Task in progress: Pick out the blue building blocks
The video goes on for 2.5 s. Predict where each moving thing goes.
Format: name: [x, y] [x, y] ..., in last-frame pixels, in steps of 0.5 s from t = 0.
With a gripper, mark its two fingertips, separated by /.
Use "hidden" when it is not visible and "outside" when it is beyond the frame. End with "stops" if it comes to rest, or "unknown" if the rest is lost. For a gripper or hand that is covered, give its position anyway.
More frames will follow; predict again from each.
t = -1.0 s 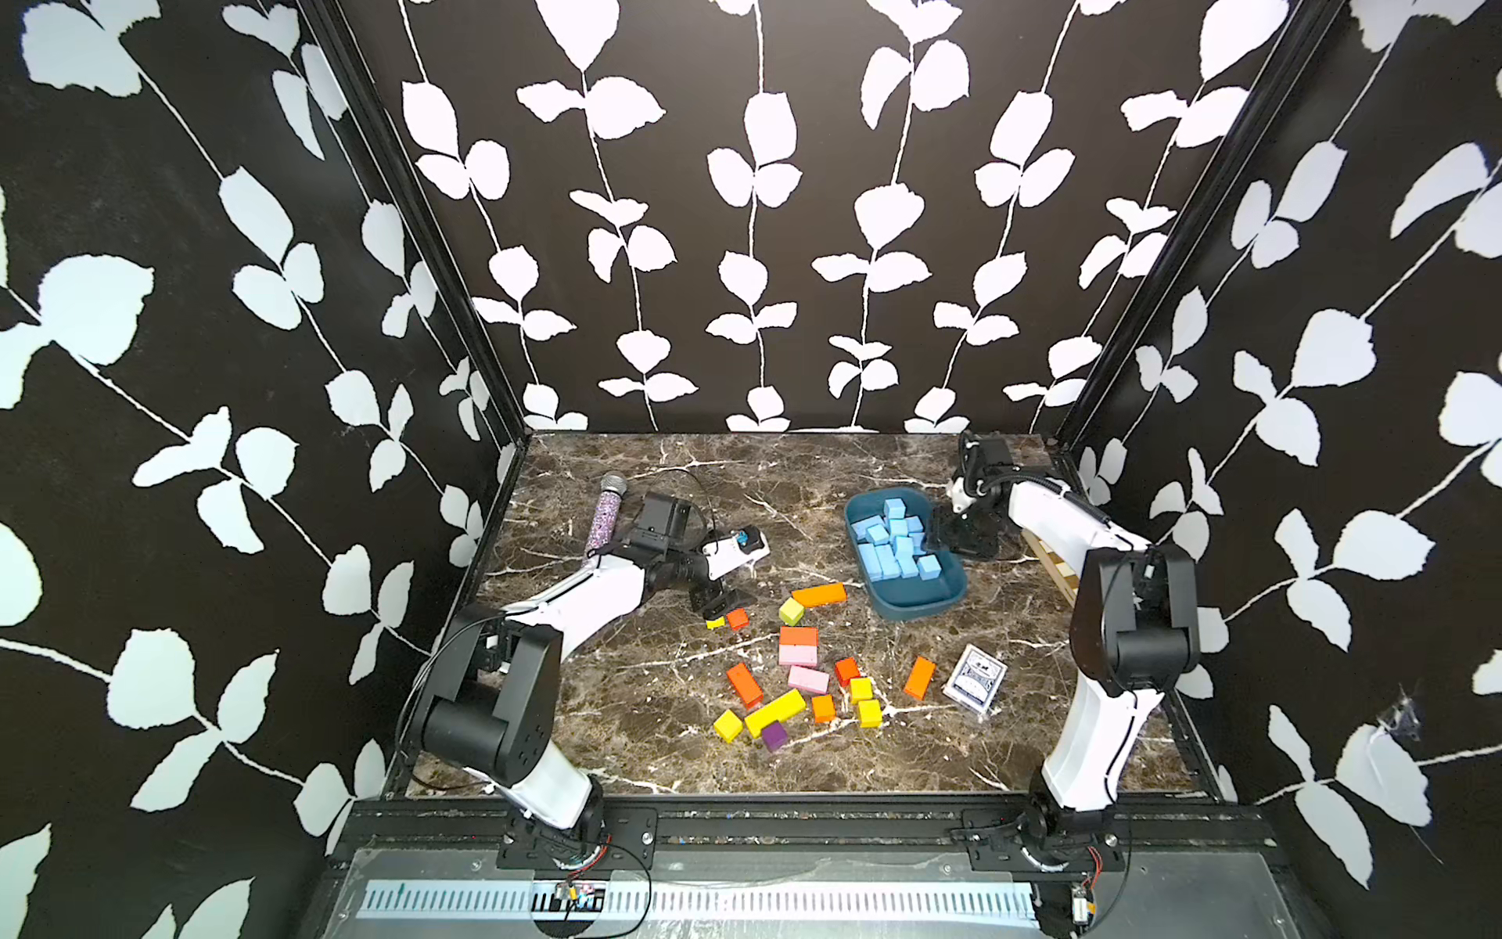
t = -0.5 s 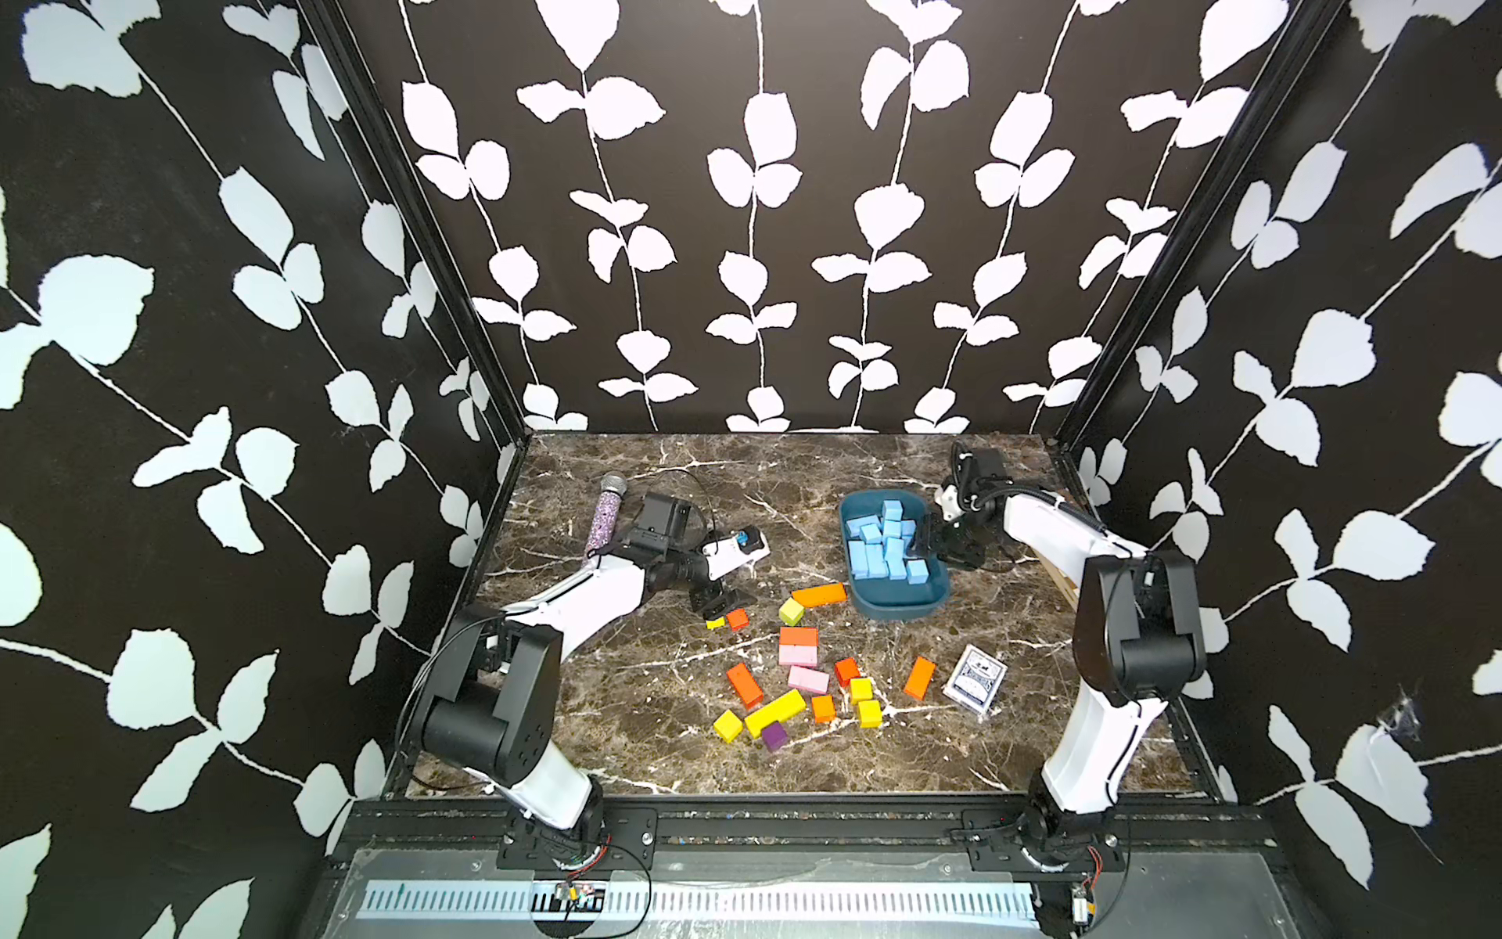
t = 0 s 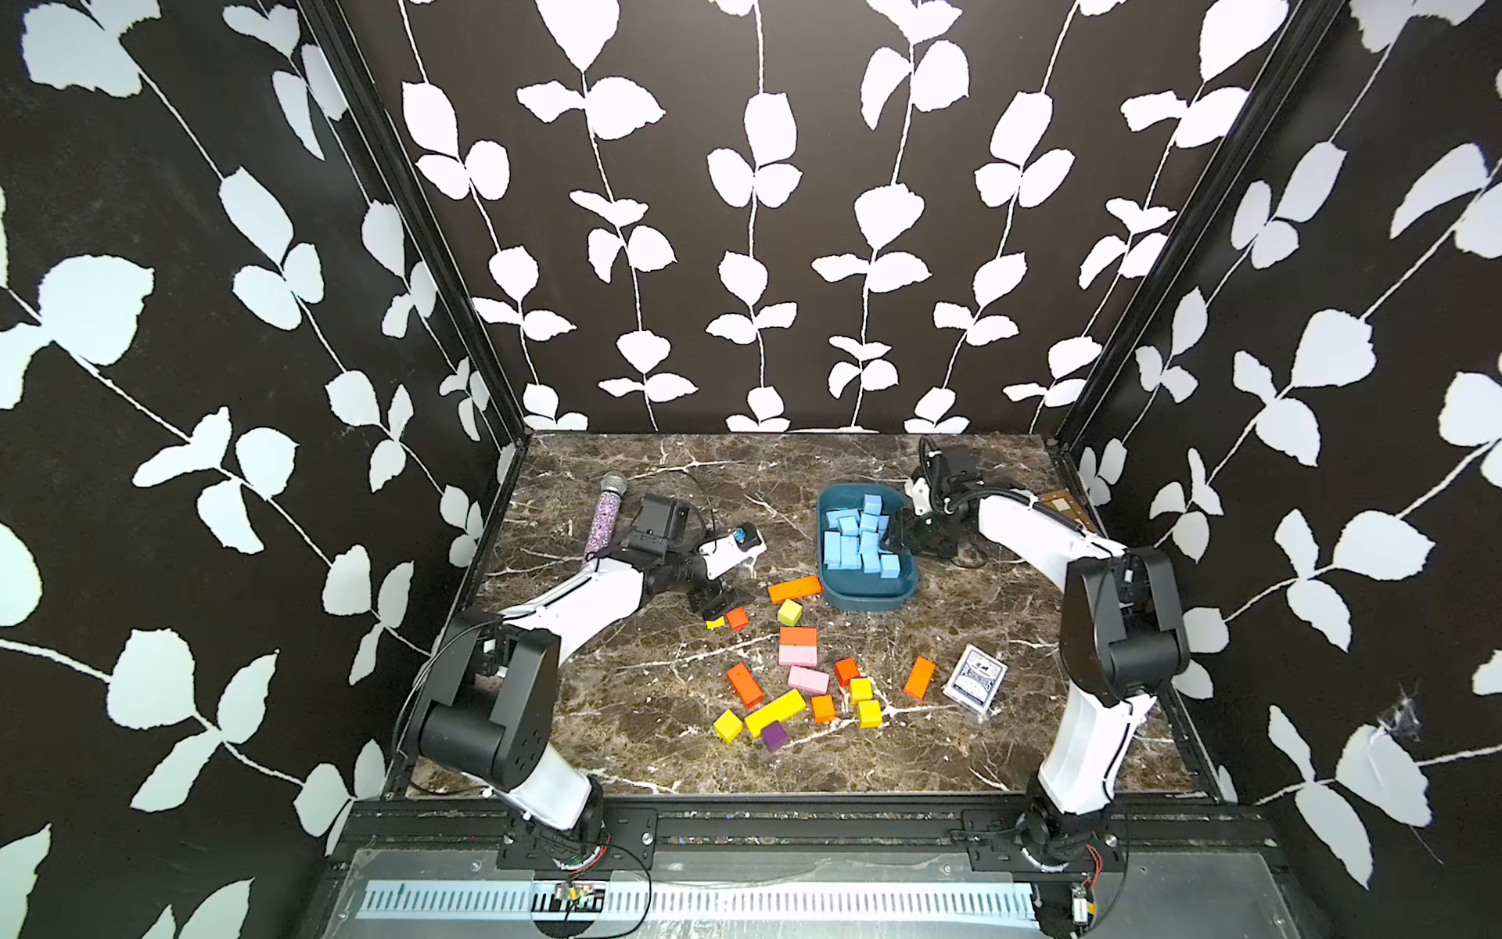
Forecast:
robot's left gripper: [736, 559]/[751, 597] [652, 533]/[696, 564] [568, 562]/[624, 565] stops
robot's right gripper: [882, 543]/[909, 550] [921, 520]/[973, 526] [961, 543]/[1018, 547] [968, 555]/[1025, 560] stops

